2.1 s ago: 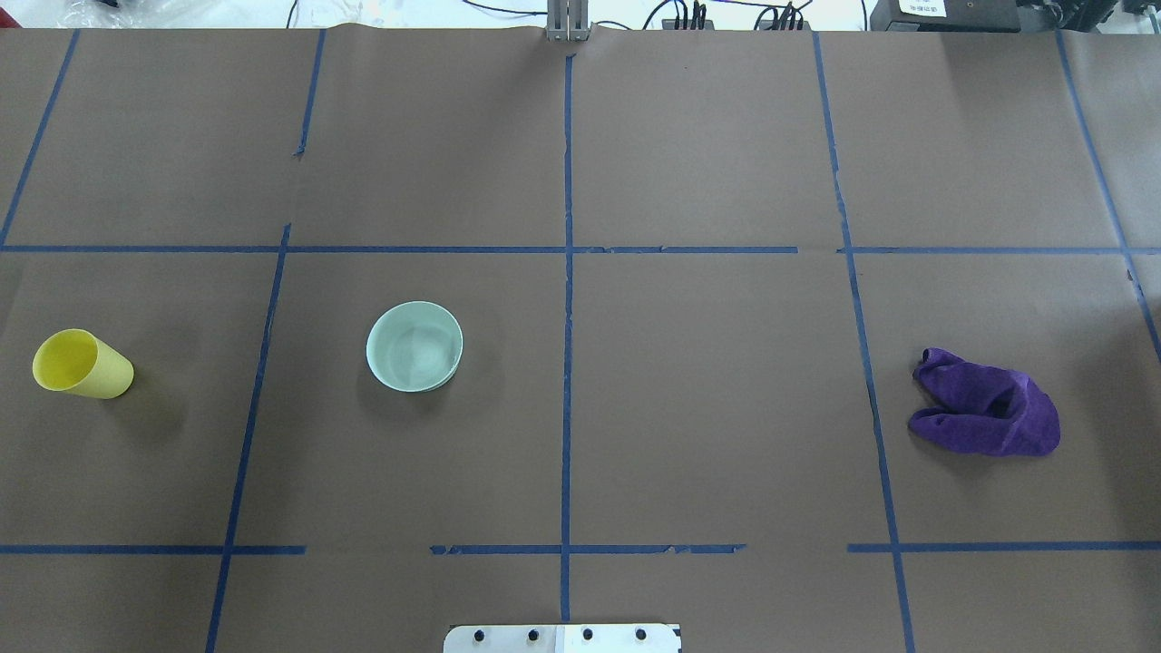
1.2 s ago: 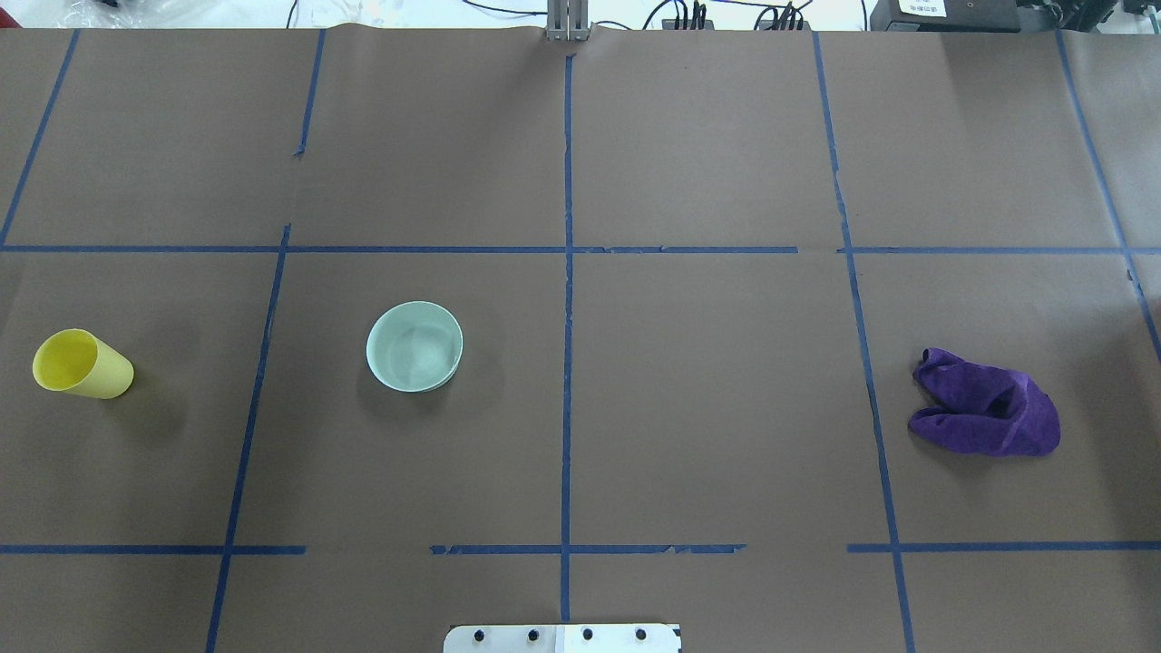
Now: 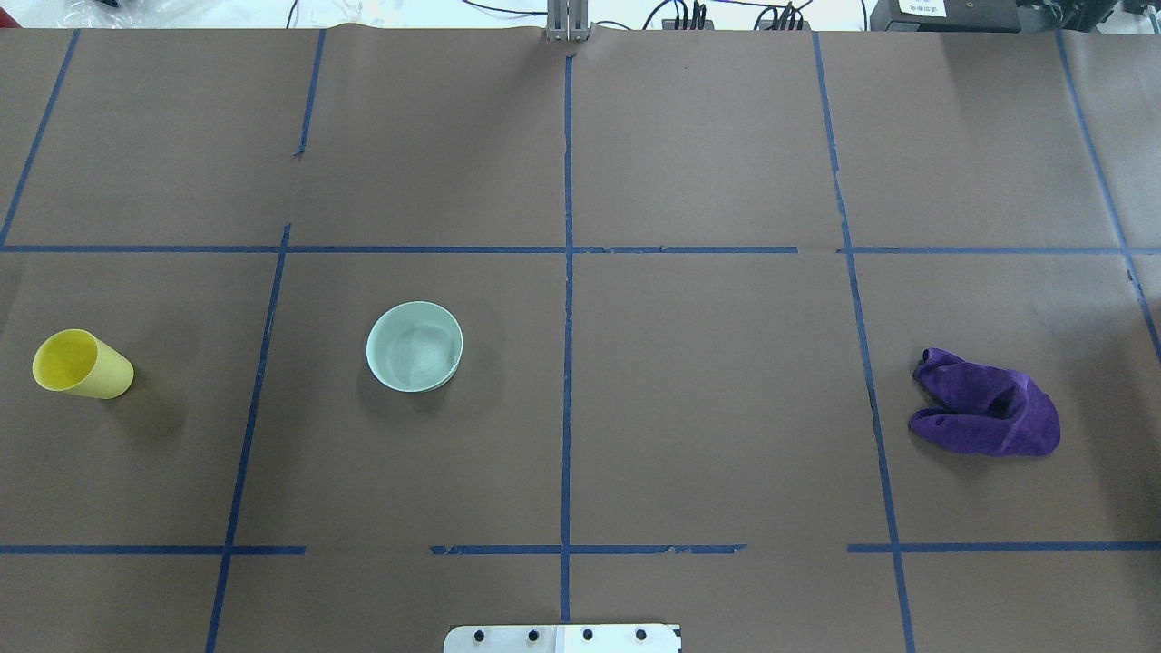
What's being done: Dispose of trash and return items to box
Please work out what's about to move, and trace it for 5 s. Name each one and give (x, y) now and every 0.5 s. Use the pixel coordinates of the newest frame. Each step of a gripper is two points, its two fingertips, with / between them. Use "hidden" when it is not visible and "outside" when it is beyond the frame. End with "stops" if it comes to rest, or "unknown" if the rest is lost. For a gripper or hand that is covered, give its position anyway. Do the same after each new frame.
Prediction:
yellow cup: (82, 365) (82, 365) (82, 365) (82, 365) (83, 365) (69, 368) (56, 372) hidden hidden hidden hidden
left gripper: outside outside (54, 334)/(44, 336) (59, 345)/(42, 349) (56, 355)/(37, 360) (40, 359)/(22, 362) (27, 361)/(11, 363) outside outside outside outside

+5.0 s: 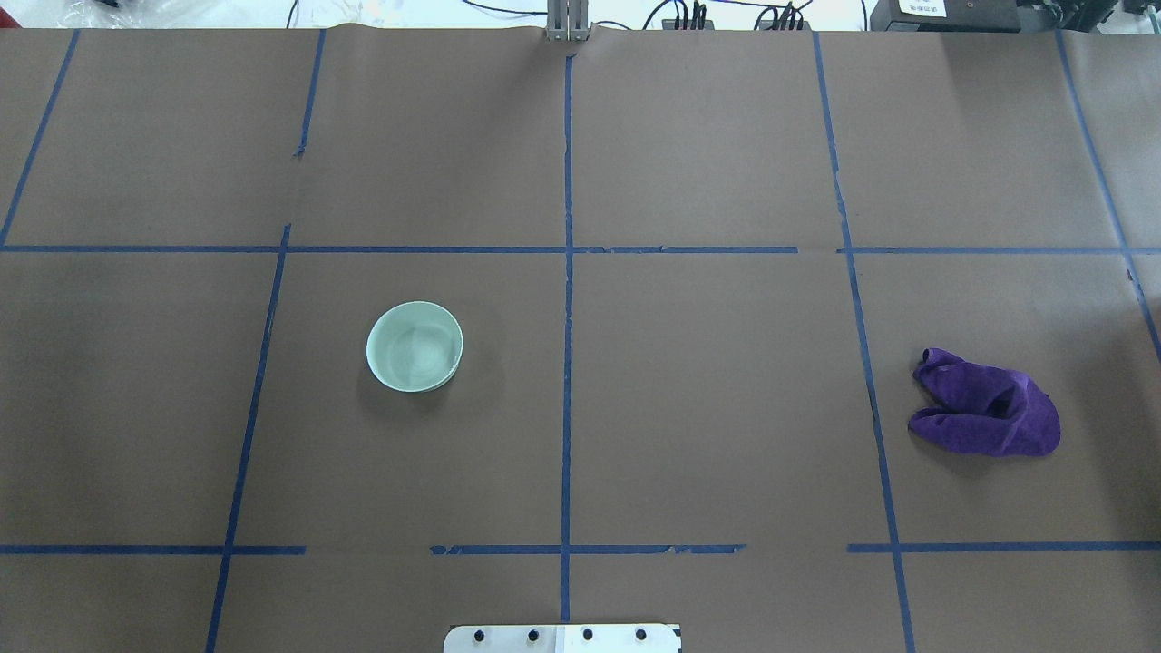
pale green bowl: (414, 346) (414, 346) (414, 346) (414, 346) (414, 346) (414, 346) (335, 306) (228, 251) (122, 196) hidden hidden
left gripper: outside outside outside (200, 236)/(185, 234) (312, 274)/(297, 273) (384, 330)/(364, 330) (317, 300)/(298, 300) (202, 240)/(185, 240) (86, 180)/(73, 180) outside outside

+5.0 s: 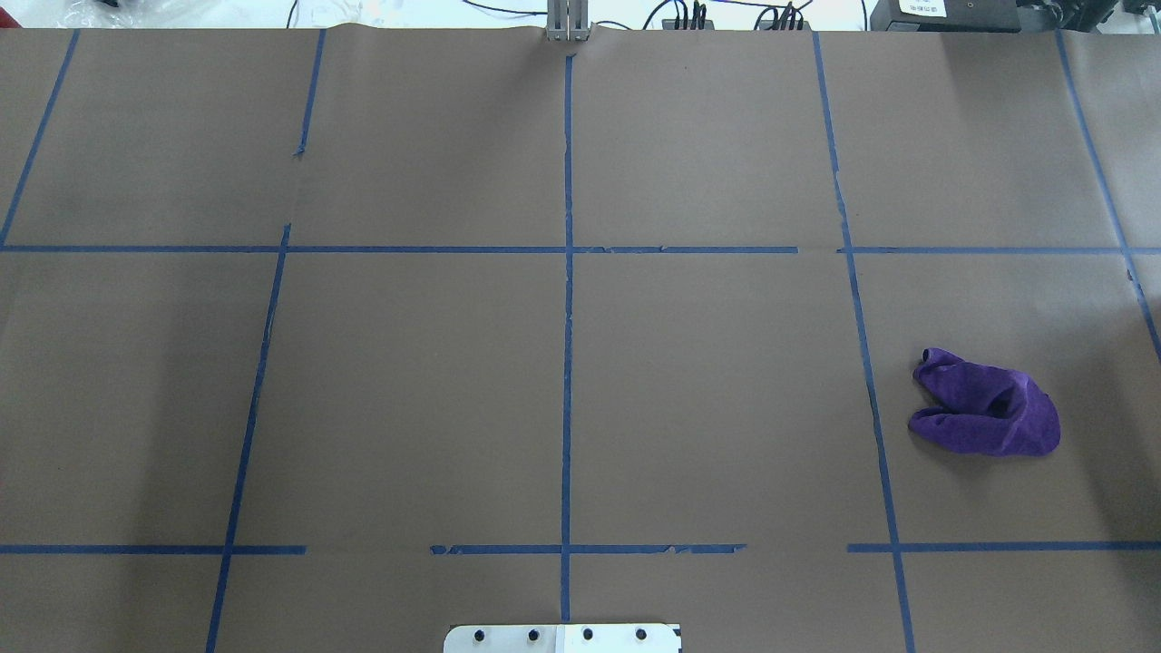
right gripper: outside outside outside outside outside (1014, 314)/(1031, 310) (1010, 345)/(1021, 348) (1005, 374)/(1012, 383) outside outside outside

